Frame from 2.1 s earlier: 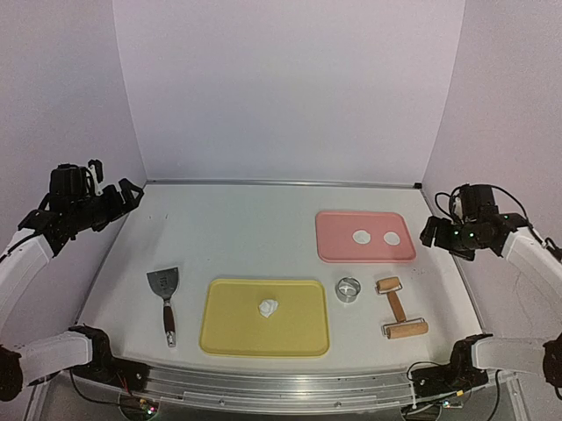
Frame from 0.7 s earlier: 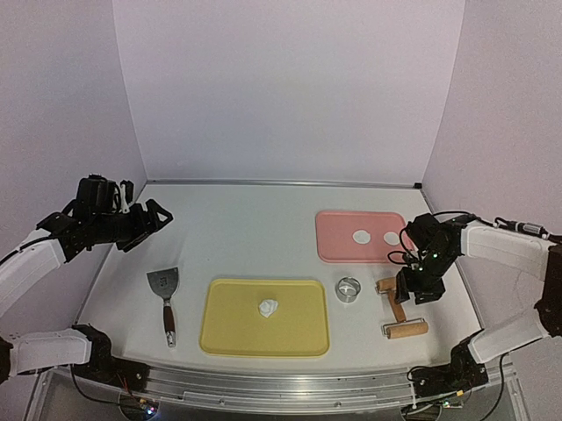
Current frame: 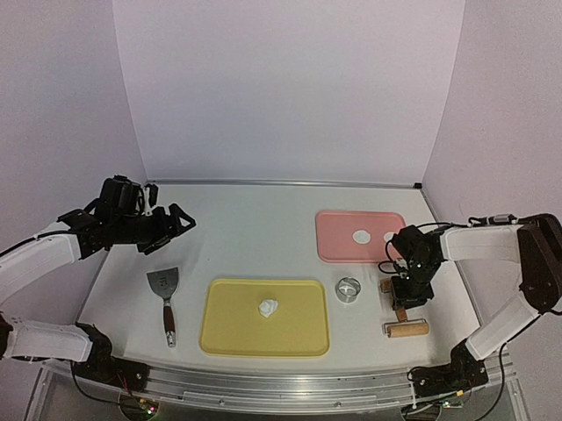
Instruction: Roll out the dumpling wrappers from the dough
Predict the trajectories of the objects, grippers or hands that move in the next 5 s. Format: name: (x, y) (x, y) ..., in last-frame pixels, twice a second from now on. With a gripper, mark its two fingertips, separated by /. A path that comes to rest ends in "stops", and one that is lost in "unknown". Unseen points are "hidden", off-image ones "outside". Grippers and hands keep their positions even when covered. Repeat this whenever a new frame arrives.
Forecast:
double-ended wooden roller: (400, 312) (399, 311) (370, 280) (332, 299) (328, 303) (324, 306) (316, 305) (308, 305) (294, 299) (290, 253) (286, 219)
left gripper: (195, 224)/(170, 240) (229, 219)/(202, 235) (283, 218)/(260, 236) (299, 242)/(284, 257) (286, 256)/(273, 271) (281, 268)/(267, 283) (294, 275)/(278, 291) (291, 279)/(280, 287) (283, 275)/(270, 285) (272, 235)/(264, 246) (262, 206)/(258, 217)
right gripper: (393, 309)/(407, 308) (392, 307)/(405, 305) (361, 278)/(374, 276) (321, 300)/(333, 294) (319, 306)/(329, 300) (315, 310)/(324, 303) (306, 310)/(314, 301) (300, 309)/(308, 299) (292, 299)/(317, 305) (309, 238)/(328, 258) (316, 189)/(328, 221)

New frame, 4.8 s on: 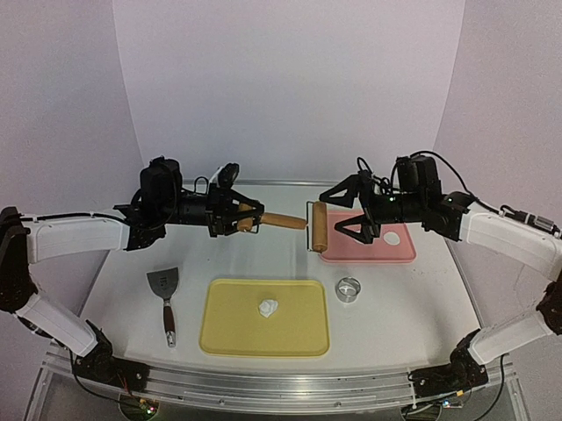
double-ended wooden roller: (287, 222) (285, 216) (284, 212) (284, 213) (286, 218) (294, 248) (302, 277) (301, 287) (296, 287) stops
left gripper: (264, 209)/(260, 220) (259, 203)/(256, 213) (257, 199)/(254, 211) (257, 201)/(254, 214) (257, 212)/(256, 224) (242, 244)/(232, 254) (227, 276)/(208, 284) (216, 300)/(198, 306) (212, 307)/(202, 310) stops
right gripper: (320, 196)/(335, 227) (310, 177)/(318, 211) (302, 187)/(304, 215) (302, 196)/(302, 219) (304, 207)/(305, 223) (307, 235)/(311, 247) (310, 262)/(317, 271) (305, 271)/(314, 278) (301, 272)/(310, 279) stops

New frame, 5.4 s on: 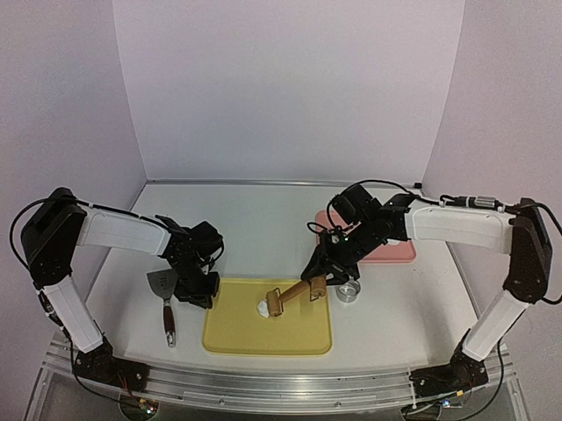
double-ended wooden roller: (298, 291) (298, 292) (298, 293) (299, 294) (308, 288) (300, 285) (286, 287) (286, 288) (285, 290) (279, 290) (277, 289)
left gripper: (212, 306)/(206, 309) (212, 306)/(207, 308) (212, 306)/(208, 308) (214, 306)/(209, 308) (218, 305)/(213, 307) (220, 304)/(216, 306) stops
right gripper: (301, 277)/(311, 284) (302, 279)/(311, 285) (303, 281)/(312, 286) (304, 283)/(313, 288) (312, 276)/(321, 282) (304, 273)/(313, 279) (291, 275)/(299, 281) (291, 277)/(300, 282) (289, 278)/(298, 284) (284, 279)/(292, 284) (281, 278)/(290, 284)

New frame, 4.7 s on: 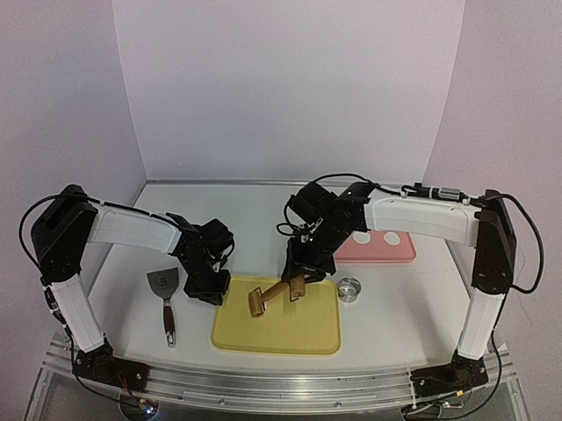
double-ended wooden roller: (278, 290) (277, 289) (282, 288) (286, 288) (291, 287) (294, 286) (298, 286) (301, 286) (304, 286) (307, 285) (313, 284)
white dough piece: (258, 303) (260, 302) (264, 300) (267, 298) (270, 297) (272, 296) (274, 296) (277, 295) (279, 294) (283, 293) (288, 291)
right gripper: (282, 279)/(291, 284) (281, 278)/(290, 283) (286, 278)/(295, 283) (292, 276)/(300, 282) (297, 276)/(305, 282) (301, 275)/(309, 282) (305, 275)/(313, 282) (307, 275)/(315, 282) (311, 275)/(319, 282) (314, 275)/(322, 281) (319, 274)/(327, 280)

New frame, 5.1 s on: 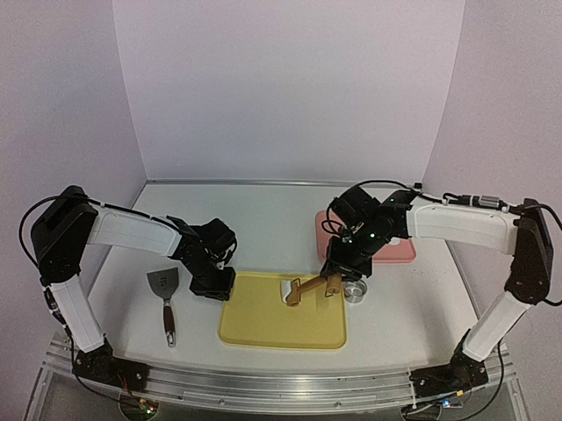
double-ended wooden roller: (314, 284) (327, 282) (339, 280) (326, 277) (308, 279) (302, 281) (299, 283) (294, 282) (288, 281) (282, 280) (277, 279)
white dough piece: (289, 291) (287, 291) (280, 292) (279, 292) (278, 293) (277, 293) (276, 293) (273, 293) (269, 292) (265, 290) (261, 288)
right gripper: (321, 274)/(328, 280) (333, 272)/(341, 278) (344, 269)/(352, 275) (329, 264)/(337, 270) (311, 267)/(319, 273) (305, 270)/(314, 276) (302, 272)/(310, 278) (297, 271)/(306, 277) (291, 270)/(300, 275) (286, 268)/(295, 274) (281, 267)/(289, 273)

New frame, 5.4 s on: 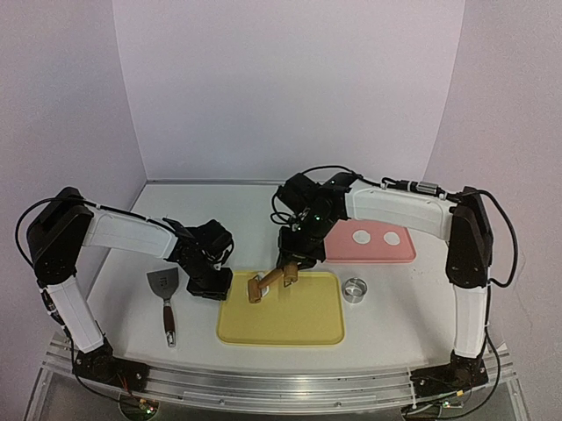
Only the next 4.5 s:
double-ended wooden roller: (273, 278) (262, 278) (254, 279) (264, 280) (279, 273) (269, 270) (266, 269) (271, 271) (278, 273) (284, 274)
right gripper: (277, 266)/(285, 272) (266, 266)/(275, 272) (258, 267)/(266, 273) (266, 268)/(275, 274) (282, 260)/(291, 266) (271, 258)/(280, 264) (268, 258)/(277, 264) (275, 260)/(284, 266) (284, 262)/(292, 268) (292, 262)/(300, 268)

